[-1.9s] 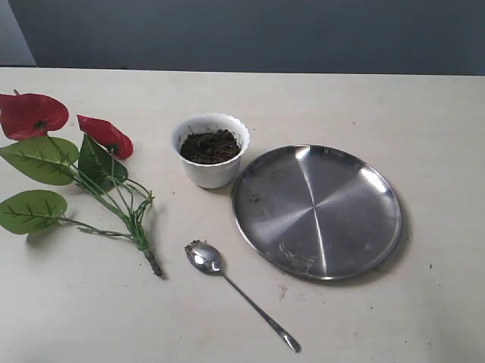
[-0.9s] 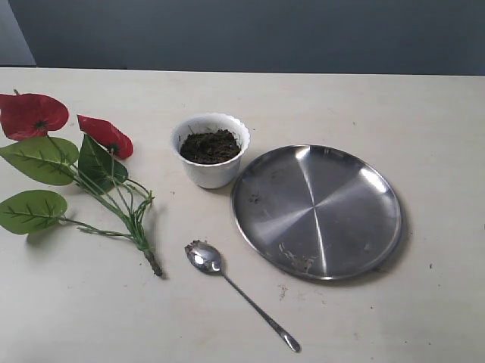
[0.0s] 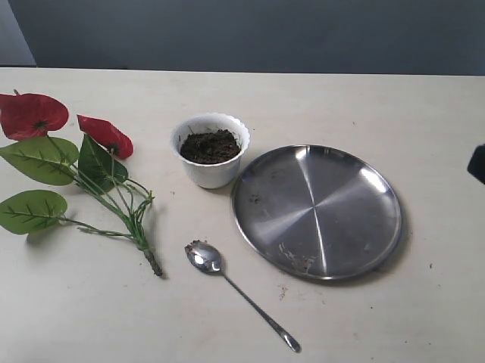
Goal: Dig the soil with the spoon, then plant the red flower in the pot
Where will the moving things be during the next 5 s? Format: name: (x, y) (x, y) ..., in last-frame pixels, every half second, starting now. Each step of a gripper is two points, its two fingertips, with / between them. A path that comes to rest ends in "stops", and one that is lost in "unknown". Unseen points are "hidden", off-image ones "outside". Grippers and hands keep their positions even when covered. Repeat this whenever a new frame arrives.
metal spoon: (239, 291) (239, 291) (239, 291) (239, 291) (239, 291) (239, 291) (239, 291) (239, 291) hidden hidden (246, 95)
robot's right gripper: (474, 161)/(474, 161) (363, 109)/(363, 109) (277, 221)/(277, 221) (239, 256)/(245, 249) (226, 276)/(240, 261) (226, 295)/(240, 281) (227, 301)/(240, 287) (236, 299)/(238, 297) (212, 274)/(214, 272) (268, 76)/(268, 73) (264, 88)/(262, 86)

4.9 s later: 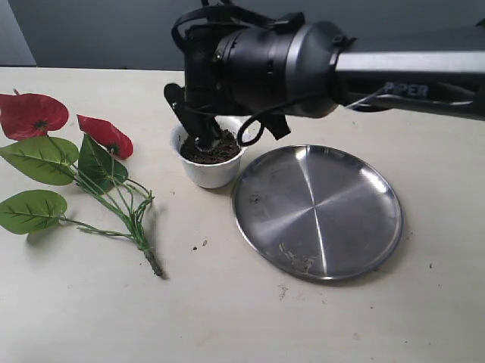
metal spoon: (244, 92) (252, 104) (248, 91) (245, 87) (245, 116) (249, 116) (271, 104) (286, 116) (299, 149) (291, 177) (316, 197)
robot's right gripper: (262, 79)/(260, 76) (250, 106)/(248, 104) (237, 112)/(235, 111) (241, 95)/(239, 93) (248, 110)/(246, 109) (245, 117)/(243, 115) (248, 106)/(247, 103) (292, 121)/(293, 119) (293, 148)/(295, 147) (287, 175)/(289, 174) (311, 188)/(313, 187)

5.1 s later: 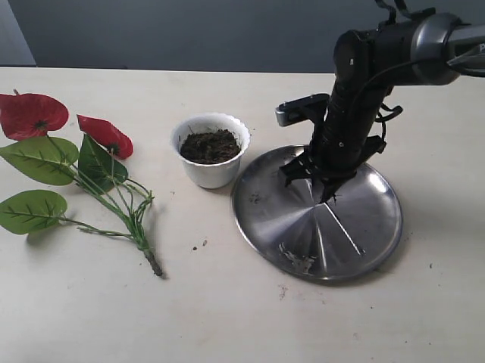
red flower with green leaves: (77, 174) (77, 174) (77, 174) (77, 174) (77, 174) (77, 174) (77, 174) (77, 174) (70, 176) (36, 77) (103, 44)
robot's right gripper: (317, 197)/(319, 196) (317, 200)/(319, 199) (315, 207)/(328, 201) (236, 165)/(256, 157) (110, 110)/(140, 94) (77, 163)/(109, 142) (69, 183)/(100, 163) (75, 197)/(105, 177) (81, 188)/(83, 188) (20, 79)/(22, 78) outside

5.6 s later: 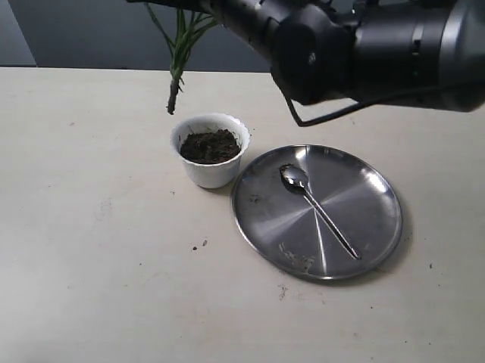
red flower with green leaves: (183, 4) (191, 19) (198, 33) (197, 51) (191, 62) (187, 67) (186, 66) (186, 68) (187, 68) (188, 67) (191, 69)
robot's right gripper: outside outside outside (188, 56)/(189, 55) (193, 80)/(194, 79) (193, 89)/(194, 88) (191, 97)/(192, 96) (190, 101)/(191, 100) (191, 103)/(193, 102) (192, 103)/(193, 102) (195, 118)/(201, 114)

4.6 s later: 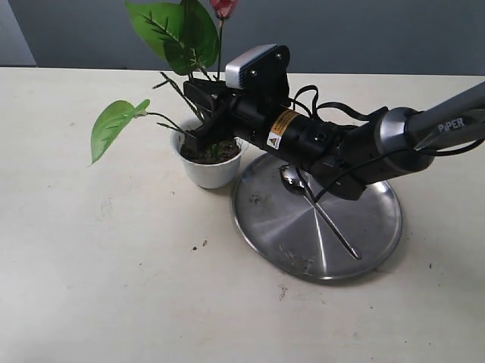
red flower with green leaves: (188, 67) (192, 70) (196, 72) (200, 74) (201, 76) (208, 77) (213, 76) (221, 73) (231, 69) (237, 67) (239, 67)
robot's right gripper: (192, 103)/(193, 102) (199, 137)/(211, 130) (204, 132)/(219, 125) (200, 134)/(220, 125) (197, 136)/(221, 124) (198, 141)/(223, 127) (198, 145)/(223, 125) (207, 145)/(231, 122) (212, 136)/(236, 113) (213, 117)/(238, 93) (220, 121)/(245, 96)

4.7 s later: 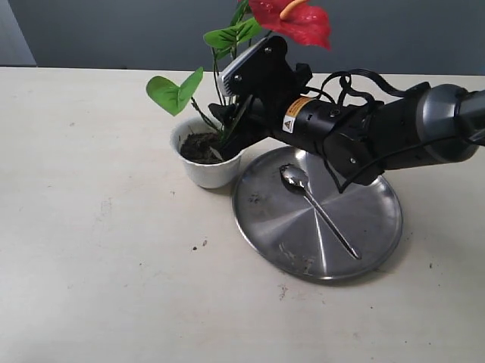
robot's right gripper: (215, 111)/(241, 87) (219, 118)/(244, 93) (232, 98)/(260, 73) (239, 112)/(266, 87) (283, 156)/(286, 154) (324, 178)/(324, 178) (399, 154)/(399, 154) outside outside outside outside

